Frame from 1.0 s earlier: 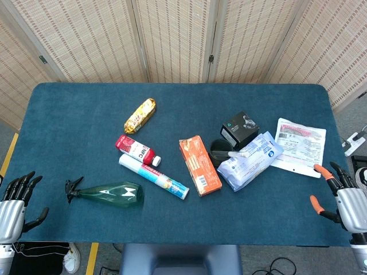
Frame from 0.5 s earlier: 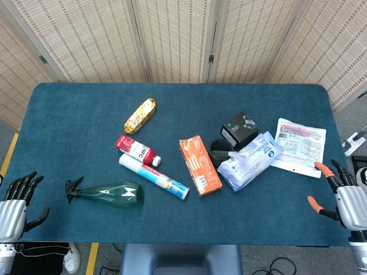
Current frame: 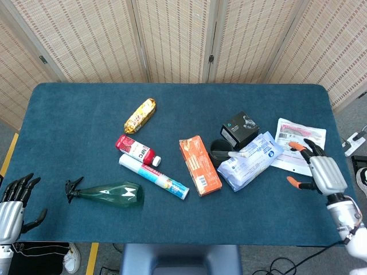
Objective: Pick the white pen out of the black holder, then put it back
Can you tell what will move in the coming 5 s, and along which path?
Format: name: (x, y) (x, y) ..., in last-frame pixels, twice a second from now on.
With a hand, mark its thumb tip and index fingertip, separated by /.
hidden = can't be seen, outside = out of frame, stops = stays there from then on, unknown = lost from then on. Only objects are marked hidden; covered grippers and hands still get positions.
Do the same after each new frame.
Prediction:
white pen: (231, 154) (231, 154) (231, 154) (231, 154) (234, 150) (245, 143) (260, 139) (266, 140) (269, 143) (270, 144) (267, 145)
right robot hand: (288, 178)/(290, 144) (257, 168)/(254, 143) (239, 160)/(236, 147) (235, 157)/(232, 149) (236, 153)/(235, 145) (247, 146)/(246, 137) (262, 142)/(260, 133) (268, 144)/(266, 134) (271, 145)/(269, 136) (271, 147)/(270, 137) (268, 147)/(266, 138)

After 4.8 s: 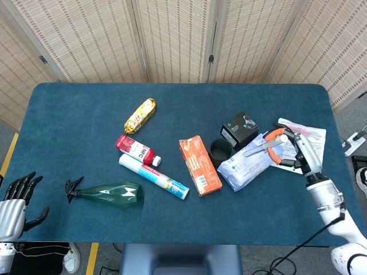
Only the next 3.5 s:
white pen: (266, 146) (267, 143) (264, 140) (237, 139) (228, 142) (231, 144) stops
right robot hand: (268, 148)/(266, 139) (267, 146)/(266, 137) (264, 144)/(263, 135) (238, 141)/(237, 132) (227, 145)/(226, 137) (231, 149)/(233, 129) (247, 156)/(252, 123) (289, 173)/(294, 138)

